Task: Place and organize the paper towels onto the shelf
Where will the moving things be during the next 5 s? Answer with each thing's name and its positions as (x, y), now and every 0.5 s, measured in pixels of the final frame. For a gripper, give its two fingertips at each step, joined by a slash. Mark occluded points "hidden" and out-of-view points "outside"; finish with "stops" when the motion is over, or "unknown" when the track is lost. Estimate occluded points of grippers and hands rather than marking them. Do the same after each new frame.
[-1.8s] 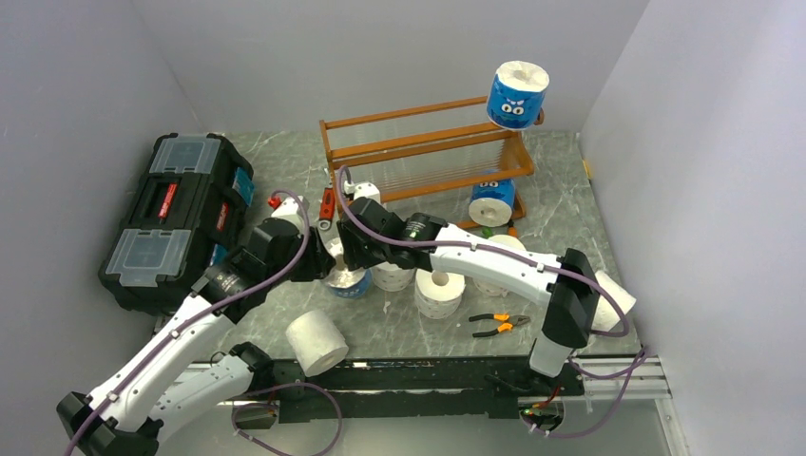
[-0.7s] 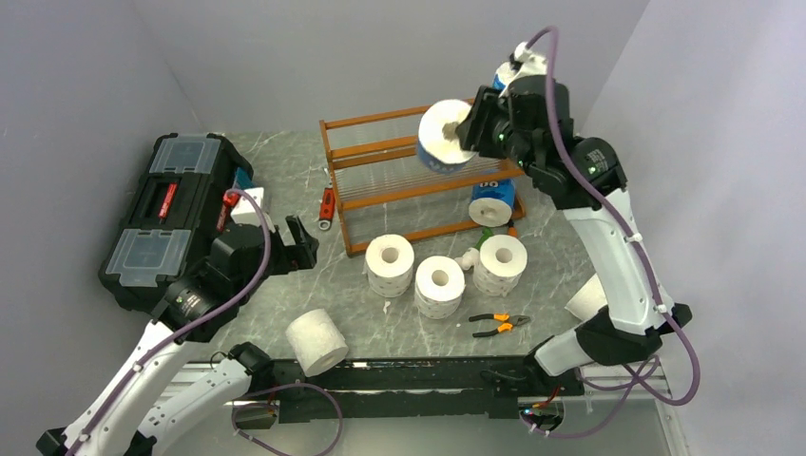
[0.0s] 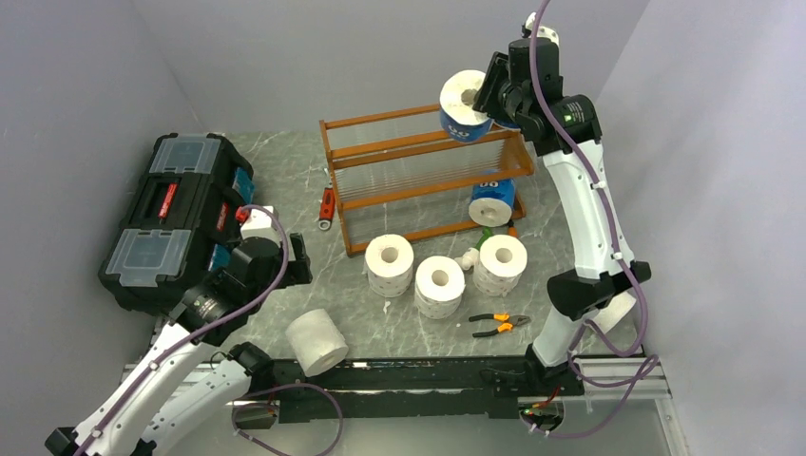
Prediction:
robot's right gripper: (478, 98)/(496, 103) (479, 89)/(496, 96) (478, 89)/(495, 97) (479, 88)/(496, 96) (478, 85)/(497, 94) (475, 78)/(498, 90) (503, 114)/(521, 122) (458, 146)/(474, 147) (456, 131)/(469, 133) (457, 126)/(469, 128) (460, 124)/(472, 126)

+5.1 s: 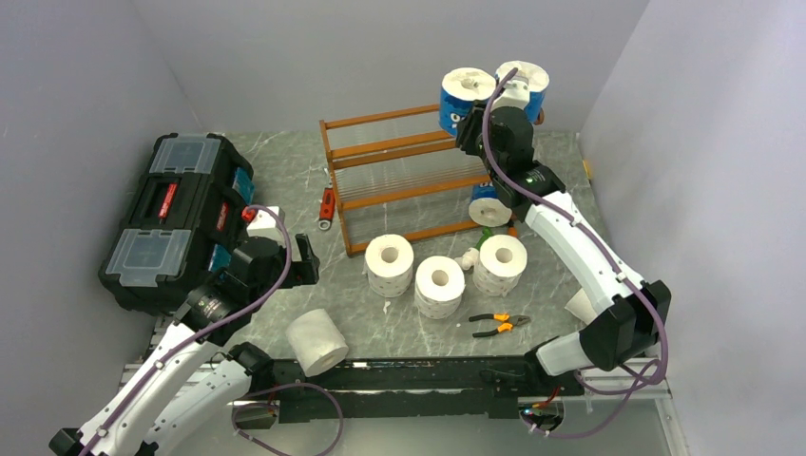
white paper roll: (500, 265) (500, 265) (500, 265) (500, 265) (500, 265) (500, 265) (499, 265) (499, 265) (498, 266) (493, 270) (486, 277)
robot's right gripper: (460, 124)/(473, 126) (459, 124)/(473, 126) (452, 122)/(466, 124) (445, 125)/(459, 127) (446, 124)/(461, 126) (460, 140)/(481, 142) (485, 204)/(515, 213) (490, 214)/(524, 227) (493, 212)/(524, 225) (489, 221)/(516, 235) (480, 232)/(507, 246)

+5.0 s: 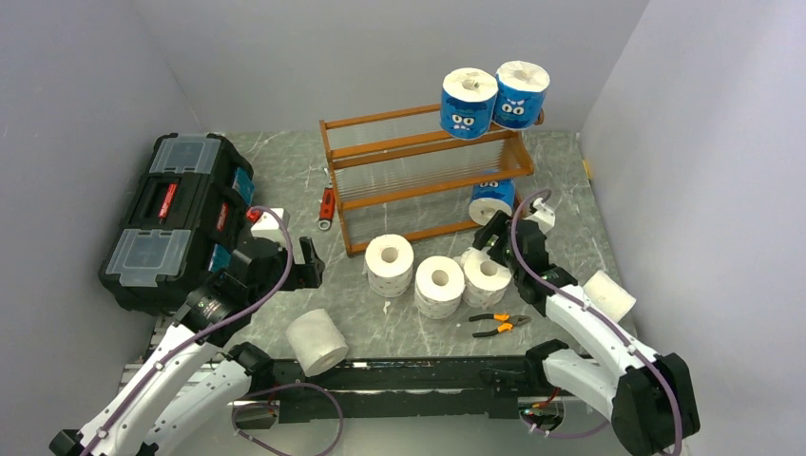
robot's right gripper: (479, 232)/(505, 246) (495, 224)/(526, 239) (492, 216)/(522, 226) (492, 217)/(521, 228) (491, 212)/(519, 222) (497, 213)/(508, 217) (507, 200)/(514, 203) (491, 216)/(520, 227) (492, 212)/(518, 221) (491, 207)/(514, 215) (496, 208)/(510, 213)

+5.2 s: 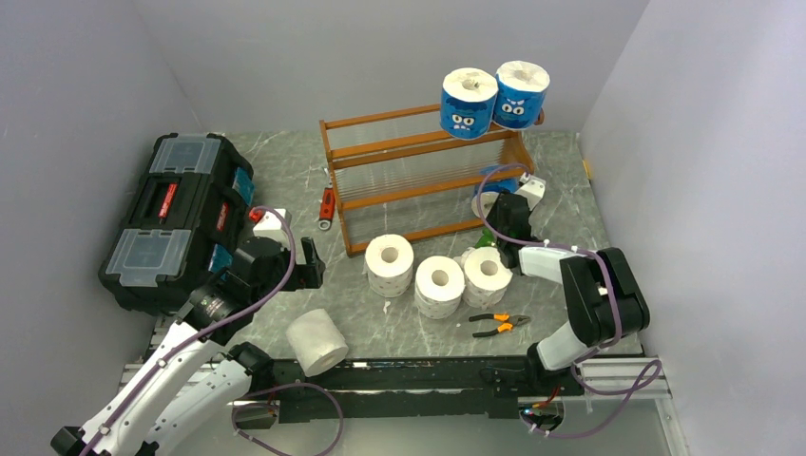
blue wrapped paper roll: (497, 195) (501, 202) (504, 214) (502, 216) (492, 220) (482, 224) (477, 228) (484, 232) (488, 233) (488, 234) (486, 242)
white paper roll: (440, 287) (440, 287) (440, 287) (439, 288) (435, 292) (432, 297) stops
green and white spray nozzle: (480, 247) (480, 247) (479, 251) (477, 252) (466, 253) (456, 255) (449, 256) (450, 257) (450, 257) (448, 257) (442, 256)
robot's right gripper: (496, 207)/(510, 213) (505, 206)/(517, 211) (508, 205)/(529, 214) (495, 206)/(527, 221) (500, 201)/(532, 216) (477, 211)/(508, 220) (452, 252)/(484, 252) (486, 230)/(520, 241) (498, 212)/(528, 227) (484, 203)/(513, 214) (478, 223)/(506, 230)

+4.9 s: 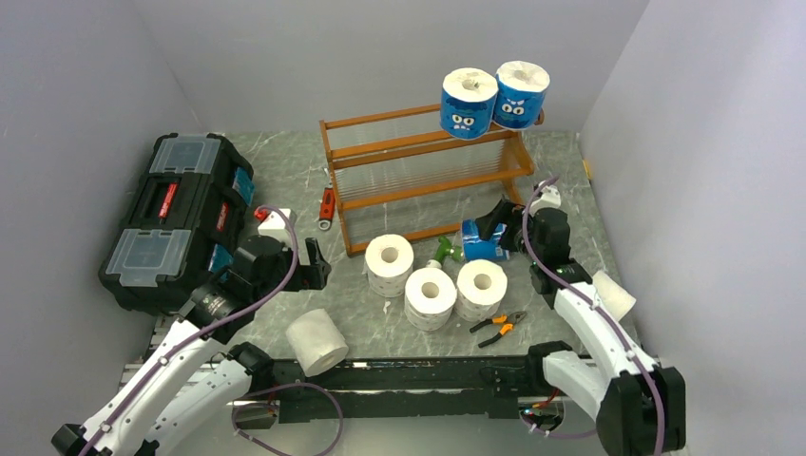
blue wrapped paper roll: (485, 241) (494, 249) (492, 247) (490, 246) (486, 246) (483, 246) (480, 245) (480, 244) (483, 233) (450, 234) (421, 246)
robot's left gripper: (293, 265)/(329, 266) (293, 265)/(329, 266) (294, 266)/(329, 267) (294, 266)/(330, 268) (295, 268)/(331, 269) (295, 268)/(331, 269) (295, 268)/(331, 269) (295, 268)/(331, 269) (293, 264)/(329, 265) (302, 238)/(334, 242) (347, 233)/(361, 248)
robot's right gripper: (477, 220)/(505, 227) (492, 227)/(521, 241) (493, 237)/(517, 256) (489, 236)/(509, 252) (485, 237)/(503, 249) (482, 239)/(497, 251) (485, 237)/(493, 243) (484, 240)/(491, 245) (489, 226)/(497, 229) (465, 233)/(469, 230) (436, 251)/(437, 242)

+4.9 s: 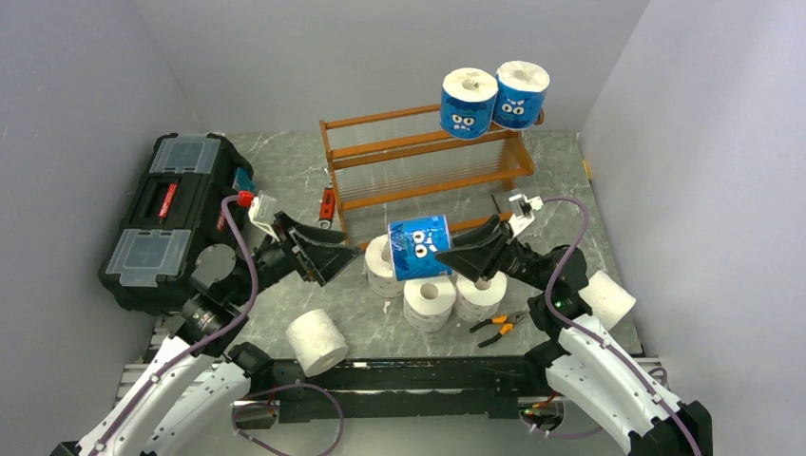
blue wrapped paper roll: (421, 247) (421, 237) (420, 239) (417, 241) (419, 241) (421, 241) (426, 243) (429, 240) (421, 224) (386, 155) (373, 110)
robot's left gripper: (345, 234)/(360, 247) (367, 232)/(374, 250) (381, 237)/(388, 254) (391, 242)/(397, 259) (396, 246)/(400, 255) (400, 240)/(405, 254) (406, 244)/(409, 254) (413, 241)/(413, 246) (410, 235)/(411, 240) (361, 150)/(370, 159) (361, 120)/(375, 131)
robot's right gripper: (436, 252)/(437, 243) (437, 245)/(436, 235) (436, 247)/(434, 238) (434, 247)/(432, 239) (435, 249)/(433, 240) (436, 251)/(436, 241) (440, 261)/(443, 245) (441, 262)/(445, 245) (439, 278)/(448, 238) (450, 280)/(463, 244) (450, 287)/(463, 255)

